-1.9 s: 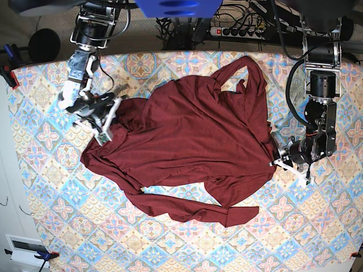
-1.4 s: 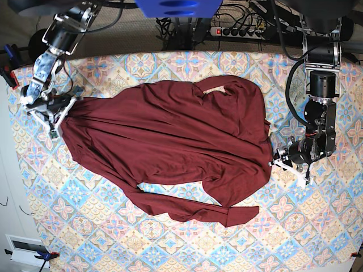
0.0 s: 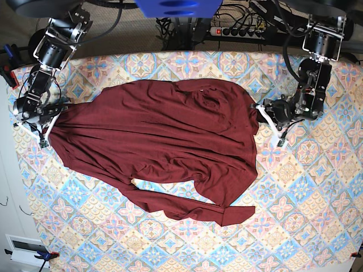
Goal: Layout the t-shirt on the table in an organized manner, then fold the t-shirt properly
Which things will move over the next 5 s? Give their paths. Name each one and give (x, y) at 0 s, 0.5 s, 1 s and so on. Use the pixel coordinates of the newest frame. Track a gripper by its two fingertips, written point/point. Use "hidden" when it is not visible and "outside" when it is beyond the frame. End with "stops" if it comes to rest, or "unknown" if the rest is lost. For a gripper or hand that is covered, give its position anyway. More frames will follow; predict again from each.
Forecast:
maroon long-sleeved t-shirt: (166, 142) (166, 141) (167, 140) (168, 139) (168, 139) (168, 139) (168, 139) (168, 140) (174, 143) (187, 145) (187, 145)
robot's left gripper: (254, 110)/(250, 109) (233, 71)/(228, 68) (236, 62)/(232, 59) (255, 115)/(250, 113) (251, 189)/(240, 194) (239, 189)/(224, 196) (251, 181)/(235, 188) (225, 178)/(221, 178) (285, 181)/(284, 182) (309, 187)/(308, 188) (306, 177)/(293, 183)
robot's right gripper: (46, 118)/(45, 118) (47, 117)/(45, 118) (47, 118)/(45, 118) (47, 118)/(45, 118) (50, 119)/(49, 119) (45, 124)/(44, 125) (48, 118)/(47, 118) (49, 118)/(47, 119) (47, 123)/(45, 124) (64, 118)/(62, 119) (71, 121)/(69, 122)

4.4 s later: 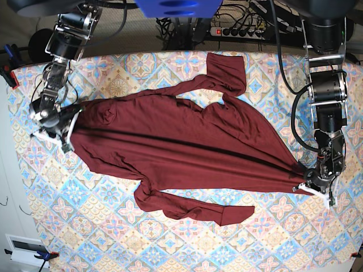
maroon long-sleeved t-shirt: (187, 144) (187, 145) (187, 145) (187, 145) (187, 145) (190, 143) (194, 140) (199, 138) stops
robot's left gripper: (310, 184)/(309, 185) (308, 179)/(293, 187) (296, 132)/(285, 136) (269, 102)/(259, 106) (243, 105)/(229, 110) (259, 102)/(259, 102) (304, 113)/(303, 113) (315, 104)/(315, 104) (307, 101)/(307, 101) (305, 100)/(300, 101) (301, 99)/(296, 100)
robot's right gripper: (60, 126)/(58, 127) (72, 119)/(70, 120) (70, 121)/(68, 122) (71, 121)/(69, 122) (71, 121)/(69, 122) (71, 121)/(68, 122) (69, 123)/(66, 124) (55, 129)/(52, 130) (47, 139)/(40, 142) (83, 125)/(73, 132) (97, 116)/(87, 120)

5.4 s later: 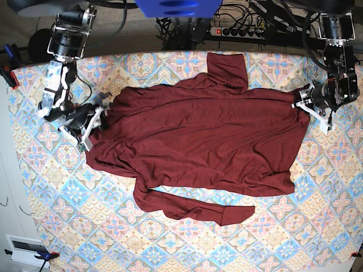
maroon long-sleeved t-shirt: (199, 138) (196, 138) (191, 136) (183, 133) (179, 131) (179, 131) (179, 131) (179, 131) (179, 131) (178, 132) (175, 135)
robot's left gripper: (300, 99)/(295, 101) (300, 99)/(295, 101) (292, 96)/(287, 97) (290, 104)/(285, 105) (287, 107)/(281, 107) (296, 121)/(291, 123) (293, 121)/(288, 122) (293, 120)/(288, 122) (293, 119)/(288, 121) (288, 116)/(283, 117) (289, 115)/(284, 117)
robot's right gripper: (105, 121)/(95, 124) (84, 116)/(84, 116) (61, 91)/(61, 91) (52, 74)/(52, 74) (49, 75)/(36, 79) (82, 163)/(72, 169) (103, 157)/(95, 163) (107, 159)/(97, 165) (114, 156)/(113, 157) (99, 165)/(98, 166) (91, 181)/(90, 181)

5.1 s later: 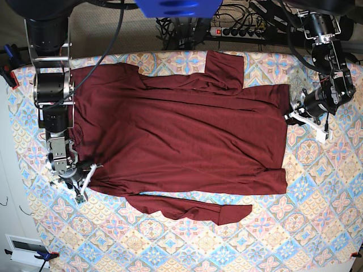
robot's left gripper: (289, 114)/(284, 116) (286, 106)/(281, 107) (256, 86)/(246, 83) (235, 64)/(223, 58) (226, 53)/(223, 50) (267, 56)/(266, 55) (296, 72)/(296, 72) (301, 82)/(300, 82) (294, 76)/(293, 76) stops
robot's right gripper: (86, 179)/(84, 179) (75, 183)/(64, 185) (75, 169)/(62, 172) (56, 144)/(43, 147) (57, 144)/(44, 146) (58, 135)/(46, 137) (61, 126)/(48, 128) (58, 100)/(45, 102) (64, 84)/(52, 85) (67, 78)/(56, 79) (72, 80)/(61, 80)

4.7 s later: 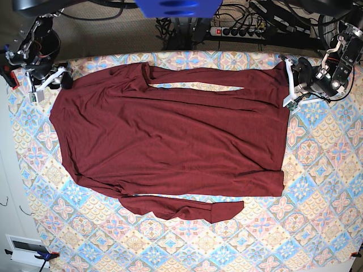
robot's left gripper: (294, 76)/(294, 76) (290, 75)/(289, 75) (287, 76)/(287, 75) (291, 59)/(291, 58) (281, 90)/(280, 89) (283, 108)/(283, 108) (278, 101)/(277, 101) (297, 86)/(280, 85) (282, 87)/(266, 90) (269, 86)/(262, 87) (271, 75)/(270, 75)
robot's right gripper: (71, 80)/(61, 80) (72, 84)/(61, 84) (69, 89)/(68, 89) (51, 87)/(50, 87) (51, 87)/(50, 87) (48, 109)/(47, 109) (48, 107)/(47, 107) stops

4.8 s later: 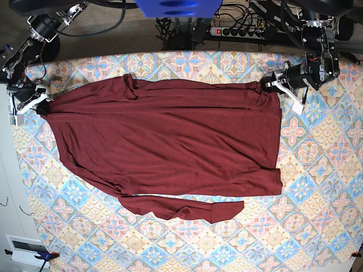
maroon long-sleeved t-shirt: (169, 142) (171, 134) (171, 130) (169, 133) (171, 141) (174, 151) stops
robot's left gripper: (263, 80)/(262, 81) (282, 66)/(281, 66) (291, 56)/(290, 55) (295, 79)/(294, 79) (284, 98)/(283, 98) (281, 120)/(280, 120) (275, 124)/(274, 125) (279, 106)/(270, 109) (275, 94)/(265, 99) (258, 104)/(245, 110) (247, 105)/(247, 106)
robot's right gripper: (49, 107)/(48, 107) (53, 89)/(52, 89) (50, 83)/(50, 83) (39, 82)/(39, 82) (37, 95)/(36, 95) (45, 112)/(44, 112) (48, 114)/(48, 114) (52, 109)/(44, 107) (54, 111)/(46, 109) (55, 111)/(46, 109) (59, 121)/(51, 119)

